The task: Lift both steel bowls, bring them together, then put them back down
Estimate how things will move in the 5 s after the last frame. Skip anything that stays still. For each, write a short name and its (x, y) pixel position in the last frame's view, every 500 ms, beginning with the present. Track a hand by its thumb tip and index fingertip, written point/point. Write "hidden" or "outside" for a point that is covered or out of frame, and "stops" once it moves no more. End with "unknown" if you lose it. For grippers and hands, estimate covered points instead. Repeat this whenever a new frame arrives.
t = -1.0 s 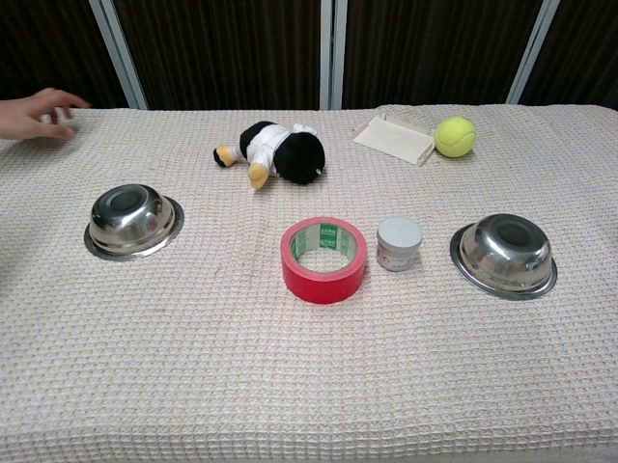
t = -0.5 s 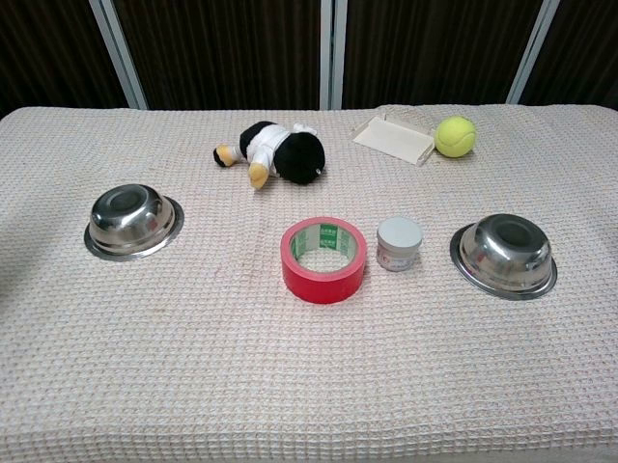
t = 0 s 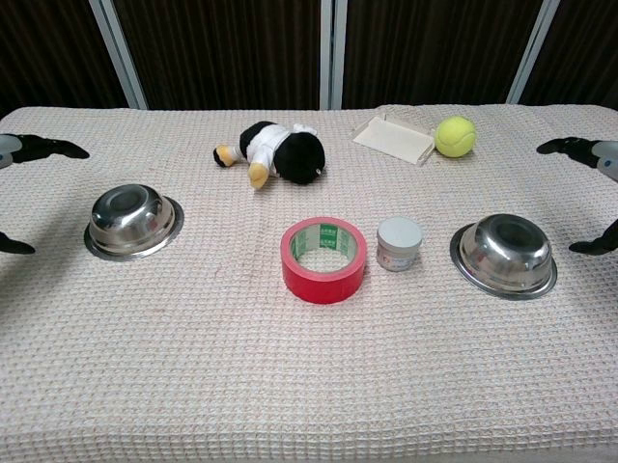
steel bowl: (133, 222) (133, 222) (133, 222) (133, 222) (132, 228) (134, 198) (122, 80) (144, 23) (214, 38) (210, 32) (192, 28)
steel bowl: (504, 257) (504, 257) (500, 254) (497, 251) (490, 246) (503, 217) (513, 113) (409, 41) (309, 32) (277, 26) (289, 27)
left robot hand: (34, 251)/(89, 155) (61, 238)/(116, 150) (86, 243)/(144, 163) (110, 254)/(165, 186) (120, 251)/(163, 198) (123, 222)/(159, 161) (121, 104)/(131, 32) (152, 16)/(137, 0) (223, 29)/(203, 0) (222, 19)/(202, 0) (209, 18)/(185, 1)
right robot hand: (570, 248)/(537, 150) (524, 284)/(486, 195) (517, 287)/(479, 202) (511, 287)/(470, 205) (502, 281)/(464, 207) (510, 253)/(481, 173) (505, 159)/(507, 61) (383, 84)/(426, 0) (285, 39)/(328, 0) (256, 19)/(305, 0) (263, 29)/(315, 1)

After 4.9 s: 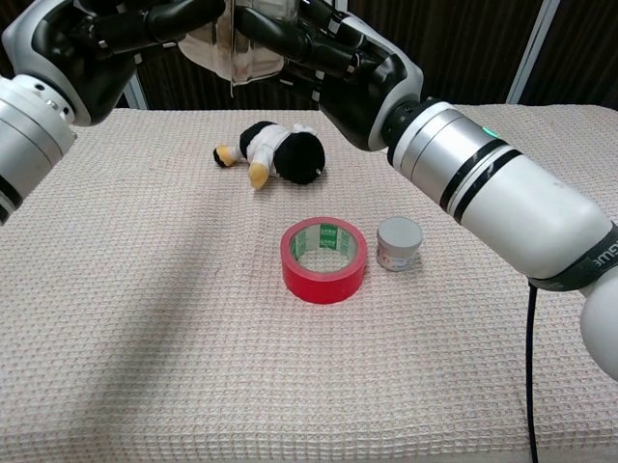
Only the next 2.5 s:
steel bowl: (204, 21) (146, 54) (82, 161) (64, 219) (80, 226) (97, 225)
steel bowl: (263, 22) (395, 48) (534, 166) (559, 237) (545, 256) (531, 264)
left robot hand: (223, 5)/(198, 0) (151, 73)/(134, 4) (79, 185)/(97, 112) (58, 243)/(92, 178) (28, 263)/(51, 198) (0, 275)/(10, 207)
right robot hand: (236, 17)/(290, 0) (374, 77)/(418, 4) (526, 204)/(530, 114) (559, 275)/(544, 188) (589, 292)/(571, 213) (616, 299)/(601, 226)

